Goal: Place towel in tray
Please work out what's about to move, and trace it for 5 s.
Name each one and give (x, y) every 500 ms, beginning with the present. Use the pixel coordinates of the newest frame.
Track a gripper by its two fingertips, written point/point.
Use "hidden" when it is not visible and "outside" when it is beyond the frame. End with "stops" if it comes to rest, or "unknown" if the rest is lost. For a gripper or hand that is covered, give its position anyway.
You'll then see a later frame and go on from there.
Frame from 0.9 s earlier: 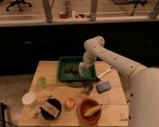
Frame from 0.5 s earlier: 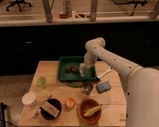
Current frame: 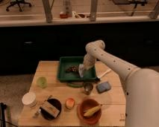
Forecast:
small grey towel: (81, 70) (81, 71) (81, 71) (82, 73) stops
robot gripper: (81, 69)/(83, 71) (81, 70)/(83, 71) (81, 70)/(83, 71) (80, 65)/(88, 74) (79, 62)/(90, 74) (79, 62)/(90, 74) stops

